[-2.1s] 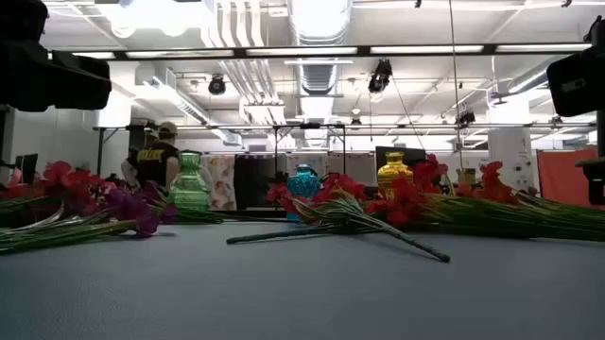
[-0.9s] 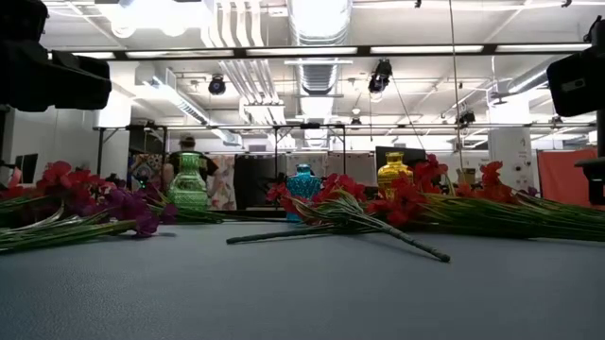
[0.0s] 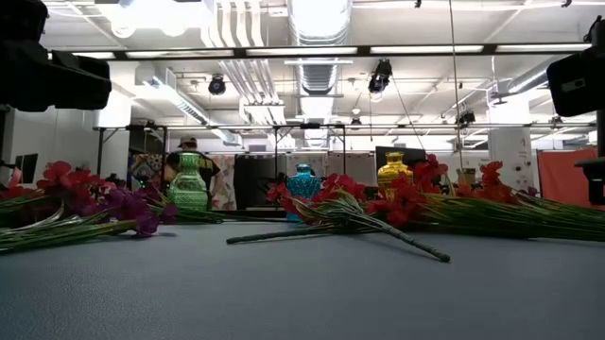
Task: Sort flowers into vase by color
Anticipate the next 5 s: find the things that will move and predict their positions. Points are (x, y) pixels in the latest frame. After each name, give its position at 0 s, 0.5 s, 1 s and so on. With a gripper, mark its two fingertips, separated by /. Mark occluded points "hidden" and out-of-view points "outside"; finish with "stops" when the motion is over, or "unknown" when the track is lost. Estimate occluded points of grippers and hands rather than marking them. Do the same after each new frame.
robot's left gripper: (104, 87)/(104, 87) (104, 87)/(104, 87) (104, 87)/(104, 87) (106, 54)/(105, 53) outside (144, 5)/(144, 5) (143, 24)/(143, 24) outside (143, 20)/(143, 20) (146, 23)/(146, 23) (147, 24)/(147, 24)
robot's right gripper: outside outside outside outside outside outside outside outside (384, 11)/(385, 53) (364, 40)/(375, 71) (363, 37)/(370, 73)

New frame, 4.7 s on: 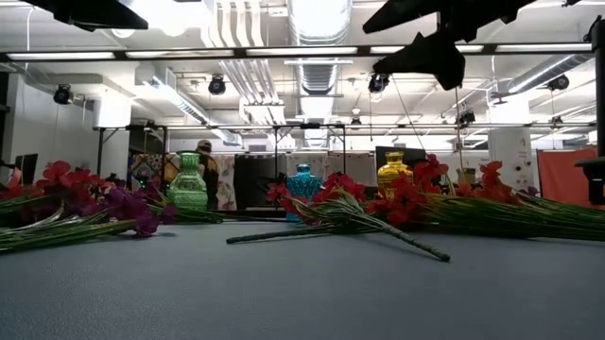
red flower bunch: (337, 206) (337, 206) (337, 206) (337, 206) (338, 209) (337, 211) (333, 212) (321, 212) (300, 208) (253, 137) (243, 41)
robot's left gripper: (147, 24)/(147, 24) (147, 25)/(147, 25) (147, 25)/(147, 25) (147, 25)/(147, 25) (148, 26)/(148, 26) (150, 29)/(150, 29) (155, 24)/(155, 24) (155, 24)/(155, 24) (156, 25)/(156, 25) (159, 14)/(159, 14) outside
robot's right gripper: (365, 35)/(374, 70) (360, 54)/(370, 86) (317, 112)/(341, 132) (316, 160)/(352, 169) (321, 217)/(359, 213) (322, 213)/(348, 211) (317, 211)/(330, 210) (301, 211)/(327, 212) (279, 228)/(300, 229) (246, 147)/(246, 148) (233, 49)/(233, 50)

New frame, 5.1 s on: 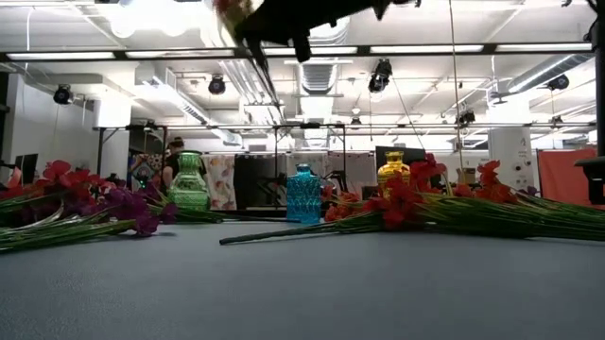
red flower bunch: (243, 21) (272, 11) (236, 6) (217, 30) (215, 32) (212, 33) (207, 41) (204, 52) (201, 81) (204, 87) (204, 87)
robot's left gripper: outside outside (149, 7)/(150, 7) (145, 10)/(145, 10) stops
robot's right gripper: (239, 33)/(239, 34) (266, 25)/(267, 26) (226, 21)/(227, 22) (209, 35)/(209, 36) (202, 53)/(203, 54) (204, 38)/(204, 38) (193, 40)/(194, 41) (192, 48)/(195, 50) (188, 80)/(199, 87) (190, 101)/(207, 112) (219, 98)/(236, 110)

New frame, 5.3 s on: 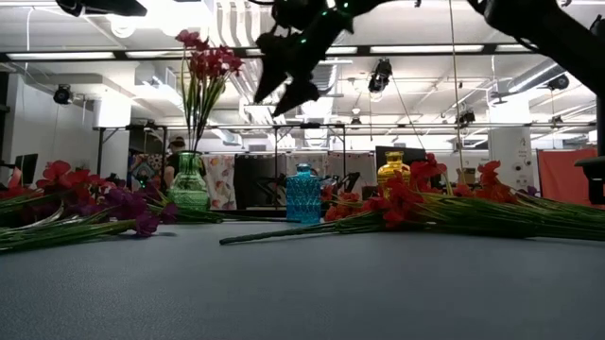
purple flower bunch: (87, 223) (87, 223) (87, 223) (87, 223) (87, 223) (87, 223) (87, 223) (87, 223) (89, 222) (111, 222) (131, 211)
red flower bunch: (52, 193) (52, 193) (52, 193) (52, 193) (52, 193) (52, 193) (52, 193) (52, 193) (52, 193) (88, 199) (125, 204)
robot's left gripper: (146, 12)/(146, 12) outside (154, 2)/(154, 1) (138, 37)/(138, 37) outside outside outside outside outside outside outside
robot's right gripper: (258, 101)/(274, 115) (313, 89)/(323, 108) (368, 83)/(367, 104) (455, 116)/(446, 142) (476, 80)/(455, 116) (467, 64)/(443, 102) (471, 68)/(443, 104) (470, 68)/(443, 104) (471, 68)/(442, 104) stops

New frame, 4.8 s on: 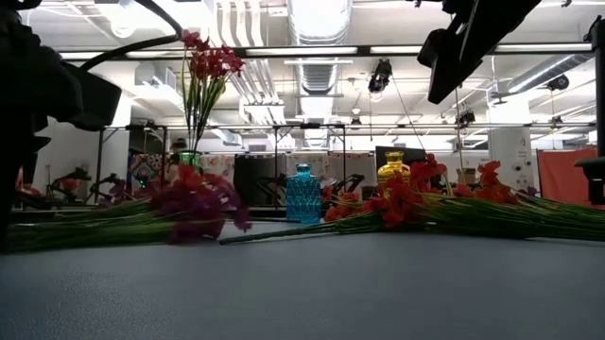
purple flower bunch: (134, 222) (132, 153) (142, 62) hidden (176, 11) (237, 22) (247, 37) (252, 43) (254, 45) (262, 40) (278, 45)
robot's left gripper: outside outside outside outside outside (253, 1)/(253, 1) (262, 9)/(262, 9) (262, 6)/(262, 6) (259, 16)/(261, 10) (249, 42)/(254, 23) (209, 88)/(210, 74)
robot's right gripper: (467, 65)/(437, 101) (469, 66)/(438, 102) (468, 66)/(437, 101) (358, 14)/(338, 44) outside/(328, 12) outside outside/(256, 12) outside/(245, 4) outside (249, 1)/(249, 1) (274, 20)/(274, 20)

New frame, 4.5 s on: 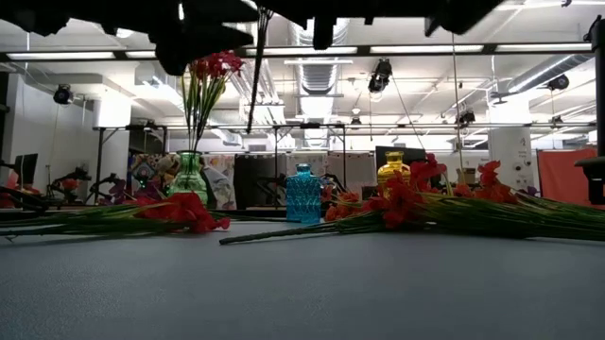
purple flower bunch: (261, 40) (277, 45) (292, 50) (302, 60) (300, 66) (298, 73) (298, 78) (299, 90) (295, 105) (288, 115) (288, 115)
robot's left gripper: (251, 38)/(256, 19) (212, 87)/(213, 73) (193, 99)/(193, 86) (193, 109)/(193, 97) (191, 111)/(191, 99) (184, 119)/(185, 108) (184, 120)/(185, 109) (184, 120)/(185, 108) (184, 120)/(185, 108) (178, 127)/(180, 116) (201, 110)/(203, 95)
robot's right gripper: outside (272, 18)/(272, 19) (297, 61)/(297, 62) (291, 85)/(291, 85) (289, 95)/(289, 95) (290, 98)/(290, 99) (290, 100)/(291, 101) (293, 111)/(294, 111) (296, 128)/(303, 131) (312, 127)/(325, 134) (336, 92)/(345, 104)

